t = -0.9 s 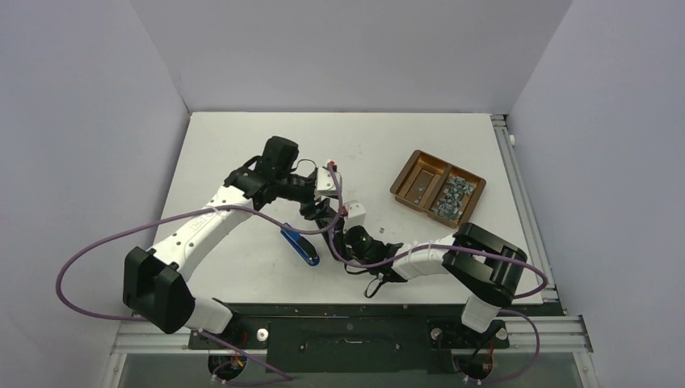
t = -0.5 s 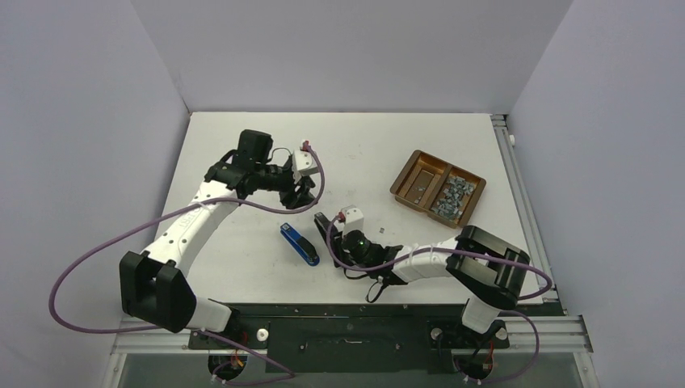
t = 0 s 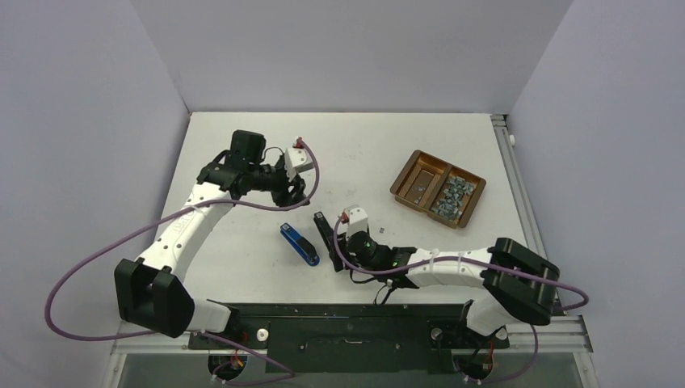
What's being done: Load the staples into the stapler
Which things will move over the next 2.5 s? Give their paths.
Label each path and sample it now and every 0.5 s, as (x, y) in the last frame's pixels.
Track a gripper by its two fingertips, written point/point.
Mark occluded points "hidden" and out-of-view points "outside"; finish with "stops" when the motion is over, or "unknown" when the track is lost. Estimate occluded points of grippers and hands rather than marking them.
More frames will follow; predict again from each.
robot's left gripper: (304, 185)/(310, 201) (260, 187)/(281, 202) (241, 202)/(268, 207) (234, 198)/(262, 201) stops
robot's right gripper: (331, 254)/(348, 246) (374, 214)/(405, 212) (443, 209)/(472, 219) (453, 198)/(482, 213) (467, 204)/(496, 219) (453, 197)/(483, 206)

